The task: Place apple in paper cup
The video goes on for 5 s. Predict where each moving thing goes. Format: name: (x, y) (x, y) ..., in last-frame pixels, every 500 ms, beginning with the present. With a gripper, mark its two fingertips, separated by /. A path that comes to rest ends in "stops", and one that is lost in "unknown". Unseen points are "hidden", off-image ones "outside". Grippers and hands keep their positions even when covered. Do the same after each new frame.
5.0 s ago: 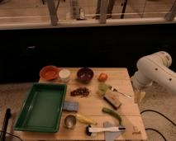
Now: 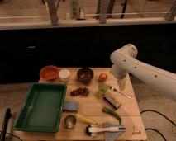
robot's right gripper: (121, 89)/(111, 74) (120, 88)/(109, 73) (119, 86)/(107, 73) (118, 84)/(106, 72) (117, 83)/(105, 71) (116, 82)/(103, 71) (116, 80)/(103, 70) (117, 79)/(104, 69) (115, 77)/(105, 70) (113, 75)/(107, 71) (116, 77)/(103, 69)

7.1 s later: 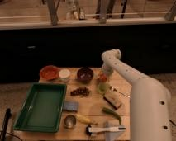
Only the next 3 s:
red apple: (103, 77) (104, 77) (105, 76) (105, 74) (104, 72) (102, 71) (100, 70)
robot's right gripper: (108, 82)/(100, 77) (105, 80)/(104, 79) (104, 76)/(104, 76) (104, 74)/(103, 74) (103, 73)/(102, 73) (100, 71)/(99, 71) (97, 70)/(96, 69)

